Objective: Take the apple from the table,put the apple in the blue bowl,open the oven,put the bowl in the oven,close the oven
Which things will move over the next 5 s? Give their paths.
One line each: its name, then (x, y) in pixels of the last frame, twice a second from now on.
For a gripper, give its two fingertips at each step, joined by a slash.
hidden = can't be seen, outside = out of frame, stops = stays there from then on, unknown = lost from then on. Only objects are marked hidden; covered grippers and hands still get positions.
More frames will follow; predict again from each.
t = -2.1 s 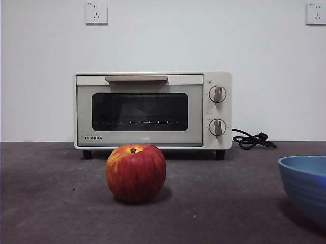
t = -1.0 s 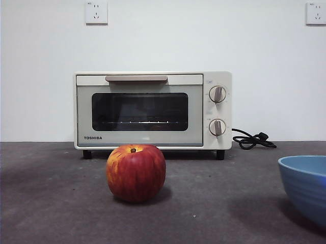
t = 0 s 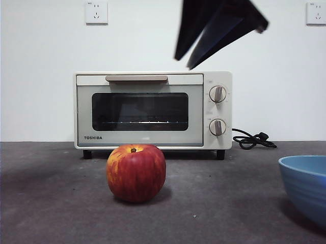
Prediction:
red apple: (136, 173) (136, 173) (136, 173) (139, 167) (165, 113) (251, 31) (322, 113) (325, 171) (325, 173) (325, 177) (325, 176)
right gripper: (177, 59)/(190, 69) (124, 82)/(178, 98) (108, 158)/(165, 156) (105, 176)/(165, 166) (139, 119)/(190, 106) (225, 35)/(274, 25) (299, 116)/(324, 108) (317, 181)/(325, 174) (310, 175)/(325, 170) (304, 163)/(325, 160) outside

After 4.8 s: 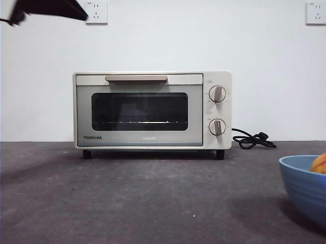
oven door with glass window: (140, 110) (140, 110) (140, 110) (140, 110) (140, 111) (138, 116) (134, 131) (132, 152) stops
left gripper: (86, 19)/(88, 17) (115, 42)/(117, 40) (126, 63)/(128, 60) (126, 75)/(128, 73) (126, 77)/(128, 75) (124, 91)/(127, 89) (113, 130)/(116, 127) (94, 163)/(97, 160) (98, 151)/(102, 149) (46, 43)/(51, 39) (16, 33)/(23, 28)

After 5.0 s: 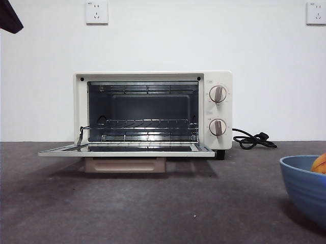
red apple: (325, 176) (325, 176) (325, 176) (325, 161) (206, 87) (175, 100) (168, 101) (168, 105) (166, 106) stops
blue bowl: (321, 190) (321, 190) (321, 190) (315, 173) (202, 93) (172, 105) (167, 106) (168, 109) (166, 111) stops
left gripper: (15, 33)/(22, 28) (13, 35)/(20, 29) (11, 36)/(18, 30) (11, 36)/(18, 30) (10, 36)/(17, 31) (3, 40)/(10, 36) (1, 41)/(8, 37) (3, 40)/(11, 35) (4, 40)/(12, 35) (1, 41)/(8, 36) (1, 44)/(8, 40)
right gripper: outside outside outside outside (234, 93)/(237, 95) (198, 104)/(201, 106) (189, 106)/(192, 107) (187, 110)/(190, 112) (185, 110)/(194, 113) (185, 110)/(197, 115) (186, 104)/(199, 107)

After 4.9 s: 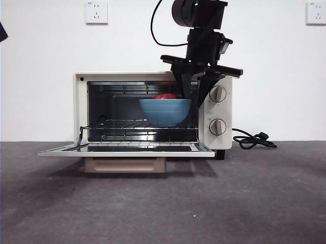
oven door with glass window: (132, 150) (132, 150) (132, 150) (132, 150) (132, 150) (132, 150) (132, 149) (134, 133) (138, 116) (140, 110) (140, 110)
left gripper: (1, 41)/(7, 37) (8, 62)/(15, 58) (18, 98)/(24, 94) (32, 148)/(36, 145) (36, 168)/(40, 165) (41, 171)/(44, 169) (47, 170)/(50, 168) (62, 147)/(64, 145) (78, 95)/(80, 94) (87, 65)/(89, 64) outside

